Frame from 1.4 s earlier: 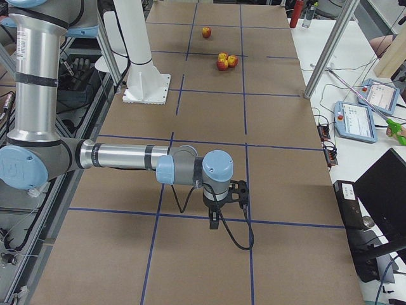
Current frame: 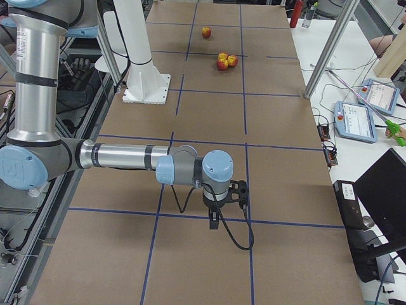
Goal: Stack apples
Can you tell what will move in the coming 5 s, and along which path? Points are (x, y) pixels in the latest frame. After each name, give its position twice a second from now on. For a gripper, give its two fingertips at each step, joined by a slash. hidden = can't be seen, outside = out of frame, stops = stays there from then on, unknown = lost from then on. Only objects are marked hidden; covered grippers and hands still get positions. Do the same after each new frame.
red-yellow apple: (206, 32) (206, 32) (206, 32) (206, 32) (206, 32) (211, 34) (217, 36) (222, 38) (226, 44) (227, 49) (226, 52)
right gripper: outside outside (213, 32)/(213, 28) (210, 34)/(211, 29) (208, 35)/(208, 30) (212, 37)/(213, 32) (218, 39)/(218, 34) (223, 41)/(223, 36) (226, 47)/(226, 42) (228, 51)/(228, 47) (228, 55)/(228, 50)

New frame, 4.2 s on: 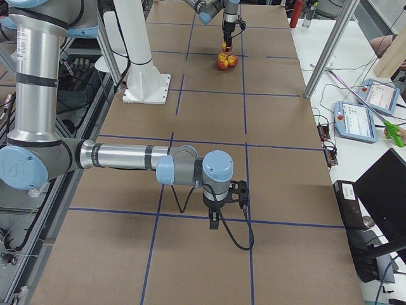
right gripper: (228, 50)/(228, 45) (228, 53)/(228, 48) (228, 55)/(228, 50) (229, 45)/(229, 41) (230, 36)/(230, 31) (231, 30)/(231, 25) outside outside outside outside outside

